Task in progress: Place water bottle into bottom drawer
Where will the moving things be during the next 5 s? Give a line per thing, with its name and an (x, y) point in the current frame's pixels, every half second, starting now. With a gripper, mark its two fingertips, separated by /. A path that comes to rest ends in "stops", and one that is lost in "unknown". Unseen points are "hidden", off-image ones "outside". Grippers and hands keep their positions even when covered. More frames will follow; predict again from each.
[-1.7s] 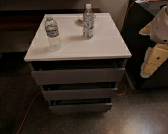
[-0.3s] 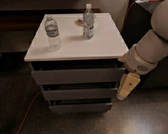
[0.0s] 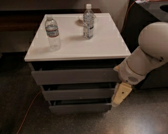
robot gripper with yellow fingers: (114, 69)/(114, 105) (107, 78)/(110, 113) (104, 81)/(108, 115) (103, 81)/(107, 115) (99, 84)/(102, 117) (93, 89)/(96, 120) (88, 93)/(92, 122) (85, 96)/(89, 124) (84, 99)/(88, 127) (82, 102)/(88, 129) (82, 103)/(87, 130)

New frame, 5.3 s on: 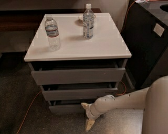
robot gripper with yellow fingers: (81, 103)/(87, 131) (81, 105)/(86, 131) (82, 105)/(86, 130) (83, 105)/(87, 129) (86, 104)/(89, 129) (86, 104)/(88, 128) (87, 104)/(87, 127) (85, 104)/(85, 126) (84, 103)/(83, 126) (86, 102)/(85, 124) (89, 101)/(88, 122)

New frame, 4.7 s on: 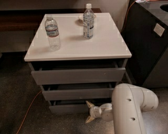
gray drawer: (81, 105) (81, 105) (81, 105) (81, 105) (80, 106) (80, 107) (80, 108) stops
robot gripper with yellow fingers: (86, 101)/(86, 123) (90, 100)/(88, 121) (93, 99)/(91, 119) (93, 99)/(91, 116) (91, 102)/(90, 113) (89, 105)/(89, 111) (89, 107)/(89, 113) (89, 107)/(89, 113) (89, 107)/(89, 114) (89, 108)/(88, 115) (89, 109)/(88, 115)

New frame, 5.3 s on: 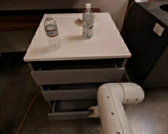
robot gripper with yellow fingers: (88, 109)/(88, 116) (88, 108)/(88, 119) (88, 106)/(87, 121) (87, 106)/(87, 122) (86, 110)/(86, 120) (85, 113)/(85, 117) (85, 113)/(85, 115) (85, 111)/(85, 112) (86, 108)/(86, 110) (87, 106)/(87, 108) (88, 106)/(88, 107)

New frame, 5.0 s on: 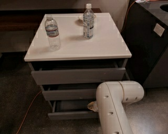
gray drawer: (81, 109) (81, 110) (81, 111) (81, 113) (81, 115) (81, 116) (81, 118) (81, 119) (81, 121) (81, 122) (81, 122)
robot gripper with yellow fingers: (88, 106)/(88, 107) (87, 107)/(87, 109) (86, 110)/(86, 112) (85, 113)/(85, 115) (83, 117)/(83, 119) (83, 120)/(83, 122) (82, 124)/(82, 126) (81, 127)/(81, 129) (79, 130)/(80, 132) (78, 132)/(79, 133) (78, 133)/(78, 133)

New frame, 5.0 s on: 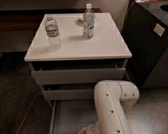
robot gripper with yellow fingers: (78, 133)/(78, 133) (80, 128)/(80, 130) (81, 121)/(82, 123) (83, 115)/(83, 117) (83, 111)/(83, 112) (83, 104)/(84, 121) (85, 100)/(86, 128) (84, 99)/(85, 132) (83, 97)/(85, 133) (82, 88)/(85, 126) (82, 79)/(85, 119)

